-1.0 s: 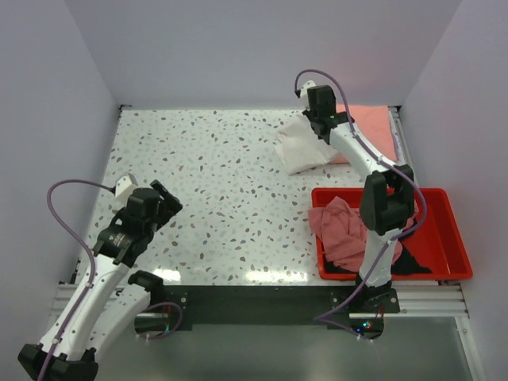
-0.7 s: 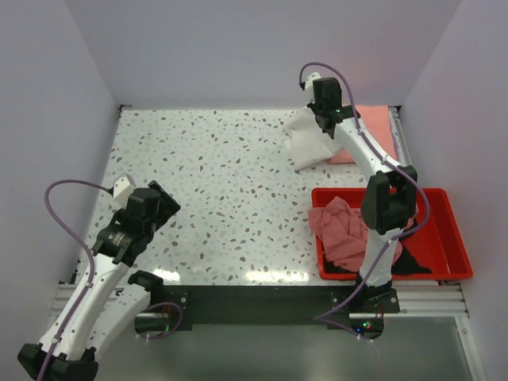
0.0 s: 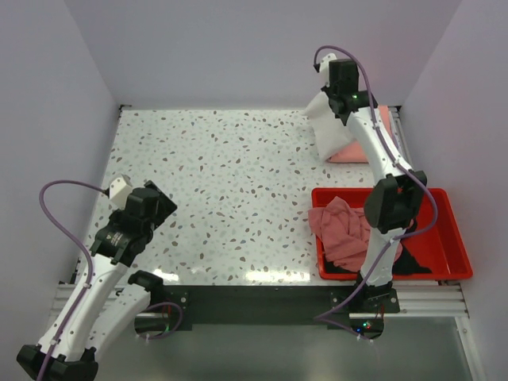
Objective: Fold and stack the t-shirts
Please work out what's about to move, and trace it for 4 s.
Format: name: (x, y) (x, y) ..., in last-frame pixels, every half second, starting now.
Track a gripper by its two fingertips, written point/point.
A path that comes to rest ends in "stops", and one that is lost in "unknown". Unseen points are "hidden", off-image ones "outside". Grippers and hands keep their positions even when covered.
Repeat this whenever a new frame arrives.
white folded t-shirt: (336, 126) (349, 122) (354, 132) (356, 136) stops
robot's right gripper: (351, 99)/(352, 98) (369, 100)/(370, 100) (373, 116)/(374, 115) (381, 124)/(387, 122) (370, 126)/(396, 123) (341, 108)/(369, 107) (301, 162)/(327, 163) (294, 193)/(316, 191) (294, 199)/(315, 197)

